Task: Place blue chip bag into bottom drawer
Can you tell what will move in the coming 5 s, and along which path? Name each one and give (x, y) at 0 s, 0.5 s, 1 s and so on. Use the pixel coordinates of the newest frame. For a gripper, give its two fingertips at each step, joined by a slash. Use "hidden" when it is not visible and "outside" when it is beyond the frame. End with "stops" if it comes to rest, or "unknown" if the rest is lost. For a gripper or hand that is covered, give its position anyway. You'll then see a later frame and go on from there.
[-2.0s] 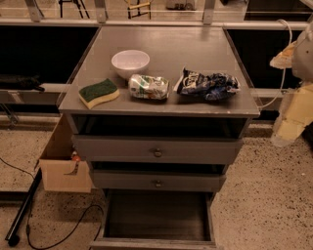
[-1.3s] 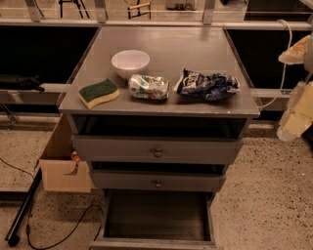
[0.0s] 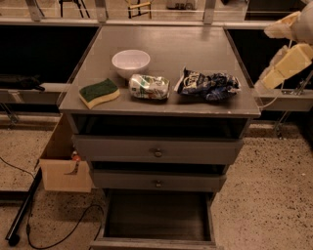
robot gripper: (257, 92)/(258, 84) (249, 85)/(252, 77) (242, 79)/(246, 70) (239, 76)/(245, 67) (231, 70)/(238, 62) (226, 73)/(232, 65) (224, 80)/(228, 71) (224, 86)/(228, 76) (222, 91)/(226, 80) (215, 94)/(219, 83) (210, 95)/(214, 83)

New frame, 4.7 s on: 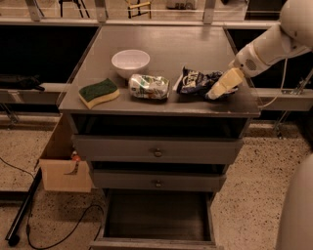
blue chip bag: (206, 83) (207, 83) (209, 83) (211, 82) (212, 82) (217, 82) (228, 84) (240, 90) (243, 104) (244, 116) (242, 133)
robot gripper: (209, 95)/(214, 83) (211, 95)/(214, 84) (212, 92)/(215, 84) (213, 89)/(215, 84) (214, 88)/(215, 84) (219, 87)/(220, 83) (230, 88)/(231, 84) (243, 96)/(244, 92) (247, 111)/(248, 106) (248, 124)/(249, 119) (247, 141)/(248, 136)

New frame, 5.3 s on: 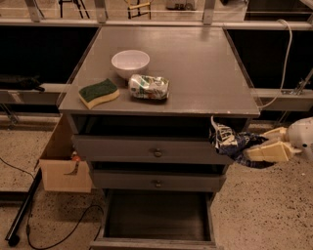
blue chip bag: (240, 145) (233, 155) (230, 163) (225, 172) (214, 192) (210, 197) (207, 202) (206, 205) (204, 208) (195, 208) (193, 207)
robot gripper: (246, 155)/(247, 150) (239, 165)/(240, 160) (236, 174)/(238, 169) (231, 184)/(233, 179) (221, 206)/(223, 201) (217, 209)/(219, 204) (212, 213)/(215, 209) (211, 217)/(213, 213) (209, 219)/(212, 215) (199, 218)/(201, 214) (196, 215)/(198, 211)

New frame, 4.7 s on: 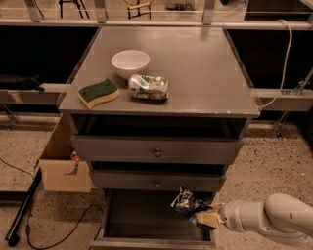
blue chip bag: (193, 208) (193, 207) (190, 207) (185, 209) (180, 210) (179, 210) (176, 209) (174, 209) (172, 210) stops
robot gripper: (196, 217)/(198, 213) (195, 215)/(197, 211) (192, 214)/(194, 210) (188, 215)/(190, 211) (183, 216)/(185, 212) (182, 215)/(184, 211) (179, 216)/(181, 212) (176, 216)/(178, 212) (174, 217)/(176, 213) (172, 216)/(173, 213) (171, 215)/(173, 212)

